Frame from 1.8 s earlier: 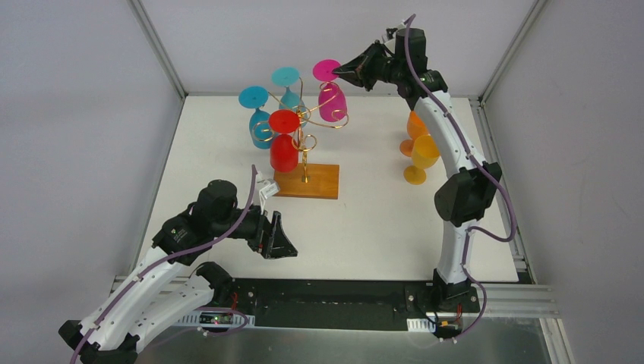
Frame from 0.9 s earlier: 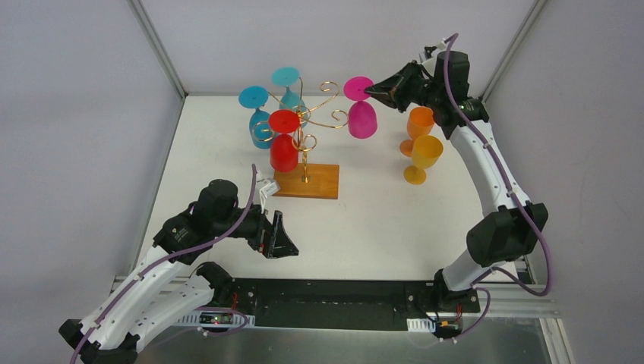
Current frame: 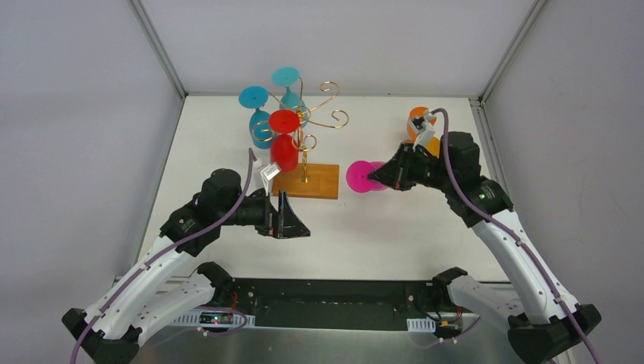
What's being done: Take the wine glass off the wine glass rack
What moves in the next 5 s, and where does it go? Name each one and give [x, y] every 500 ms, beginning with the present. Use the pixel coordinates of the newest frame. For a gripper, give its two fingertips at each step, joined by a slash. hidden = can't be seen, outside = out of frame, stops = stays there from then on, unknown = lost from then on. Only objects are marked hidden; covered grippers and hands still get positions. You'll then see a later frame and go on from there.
magenta wine glass: [369, 176] [356, 197] [337, 209] [313, 209] [299, 203] [296, 199] [297, 200] [300, 202] [310, 215] [316, 231] [318, 240]
robot's left gripper: [295, 227]/[310, 231] [297, 227]/[312, 228] [298, 227]/[313, 226] [297, 230]/[312, 228] [297, 232]/[311, 229] [300, 230]/[307, 229] [304, 228]/[305, 228] [304, 233]/[305, 233] [308, 245]/[309, 245] [308, 259]/[308, 259] [308, 273]/[309, 273]
robot's right gripper: [369, 175]/[369, 175] [364, 211]/[364, 211] [345, 237]/[345, 237] [321, 242]/[321, 242] [306, 240]/[306, 240] [302, 239]/[302, 239] [301, 242]/[301, 242] [304, 247]/[306, 238] [326, 221]/[335, 206] [342, 199]/[353, 189] [334, 212]/[340, 205]

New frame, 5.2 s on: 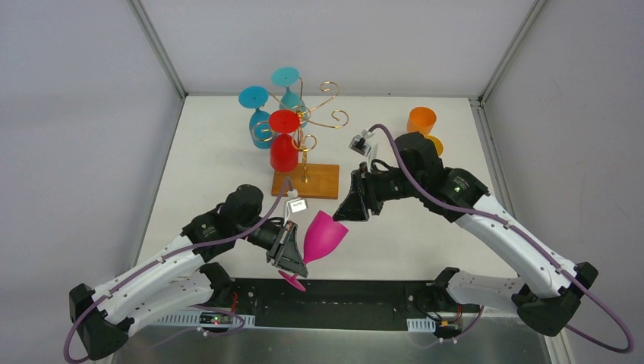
magenta wine glass: [319, 242] [319, 242] [319, 242] [333, 235] [349, 227] [366, 218] [403, 197] [426, 190] stops
robot's left gripper: [308, 272]/[308, 273] [308, 272]/[308, 273] [308, 272]/[308, 272] [309, 268]/[310, 272] [305, 258]/[310, 267] [290, 247]/[302, 260] [282, 239]/[296, 253] [278, 237]/[294, 251] [278, 236]/[294, 251] [277, 236]/[294, 250] [274, 231]/[292, 244]
robot's right gripper: [334, 216]/[339, 210] [333, 230]/[336, 224] [331, 230]/[331, 229] [331, 233]/[331, 233] [345, 231]/[345, 231] [369, 211]/[369, 211] [401, 188]/[401, 188] [419, 183]/[419, 183] [422, 180]/[422, 180] [419, 177]/[423, 178] [415, 163]/[432, 166]

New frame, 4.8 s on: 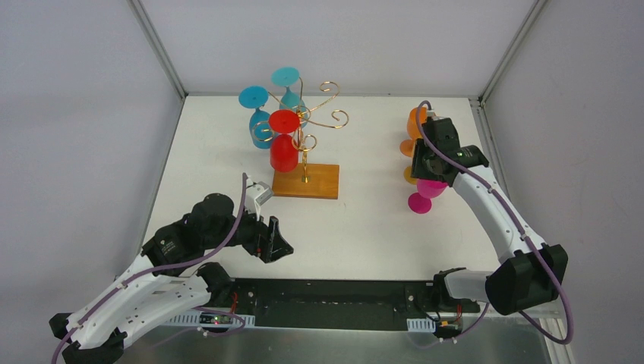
robot's left gripper: [276, 234]/[293, 249] [271, 217]/[291, 229] [258, 186]/[283, 191] [239, 153]/[268, 156] [241, 119]/[269, 119] [224, 107]/[245, 99] [224, 111]/[233, 100] [233, 101]/[238, 90] [240, 100]/[242, 92] [242, 96]/[243, 94] [243, 93]/[243, 93]
robot's right gripper: [416, 173]/[427, 174] [412, 159]/[432, 162] [397, 150]/[418, 155] [374, 146]/[388, 148] [366, 152]/[379, 152] [369, 158]/[382, 157] [369, 161]/[383, 160] [369, 164]/[383, 162] stops

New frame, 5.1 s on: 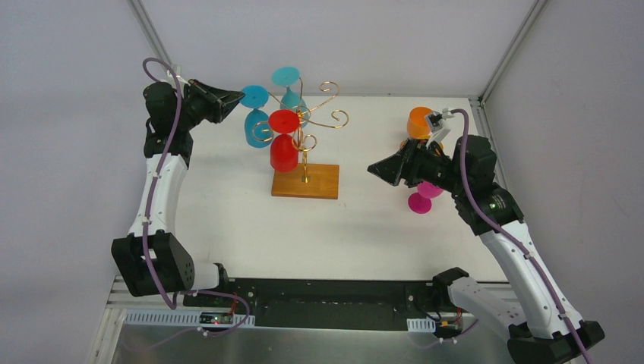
blue wine glass: [257, 120] [257, 117] [263, 114] [267, 114] [265, 120] [256, 127] [241, 140] [247, 165] [267, 191] [289, 212] [305, 217]
robot's left gripper: [243, 93]/[243, 92] [243, 90]/[243, 89] [250, 86]/[250, 86] [259, 86]/[259, 86] [257, 91]/[257, 90] [253, 102]/[253, 102] [239, 114]/[239, 113] [238, 138]/[238, 138] [258, 167]/[258, 167] [288, 194]/[288, 194] [312, 215]/[312, 215]
robot's right gripper: [369, 167]/[382, 166] [369, 167]/[382, 166] [369, 168]/[382, 167] [369, 169]/[382, 167] [369, 171]/[382, 170] [368, 172]/[381, 171] [367, 173]/[380, 171] [367, 174]/[380, 173] [363, 182]/[373, 183] [343, 198]/[352, 204] [332, 204]/[340, 215]

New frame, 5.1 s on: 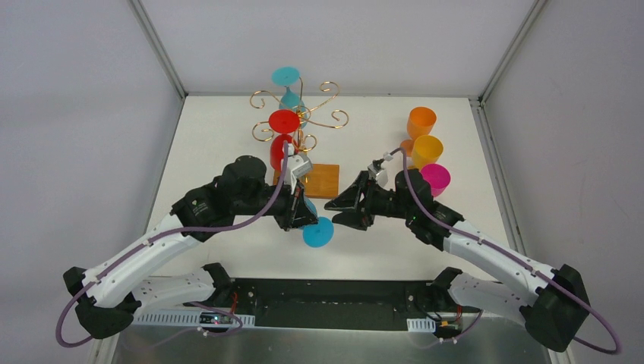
blue wine glass: [309, 215] [315, 216] [320, 217] [328, 219] [336, 221] [348, 221] [350, 220] [340, 221] [331, 221] [325, 220] [302, 210]
robot's left gripper: [319, 219]/[319, 219] [326, 227]/[326, 228] [328, 230]/[328, 230] [323, 223]/[329, 240] [310, 209]/[324, 229] [293, 198]/[316, 207] [296, 202]/[318, 203] [302, 205]/[318, 205] [308, 209]/[312, 209] [309, 212]/[310, 212] [286, 213]/[286, 213]
robot's right gripper: [325, 206]/[331, 218] [310, 223]/[316, 234] [310, 230]/[310, 231] [313, 236]/[313, 237] [339, 247]/[339, 247] [361, 242]/[362, 242] [361, 241]/[361, 241] [348, 238]/[348, 237] [343, 235]/[343, 234] [341, 234]/[342, 230] [347, 224]/[354, 208]

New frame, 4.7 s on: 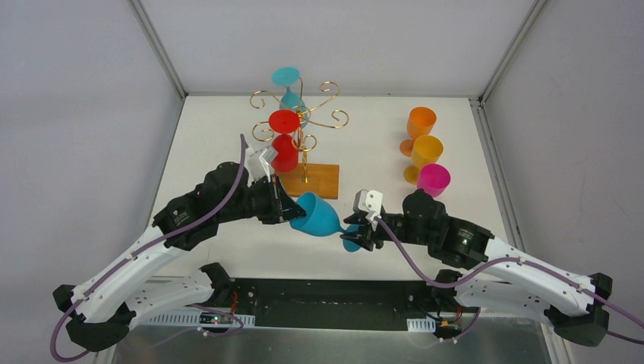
blue wine glass: [323, 219] [287, 203] [252, 188] [230, 166] [225, 143] [227, 131] [232, 128] stops
robot's left gripper: [305, 211]/[305, 211] [271, 206]/[271, 206] [235, 187]/[235, 187] [212, 167]/[213, 167] [204, 144]/[205, 144] [212, 123]/[212, 123] [217, 124]/[217, 124] [216, 124]/[222, 121] [210, 123]/[226, 117] [206, 105]/[224, 95] [223, 87]/[240, 74]
robot's right gripper: [340, 234]/[343, 222] [350, 216]/[361, 199] [354, 197]/[373, 185] [355, 199]/[374, 190] [362, 206]/[381, 197] [366, 210]/[386, 202] [365, 212]/[385, 203] [363, 213]/[384, 204] [363, 215]/[385, 206] [370, 214]/[393, 205] [373, 216]/[396, 207]

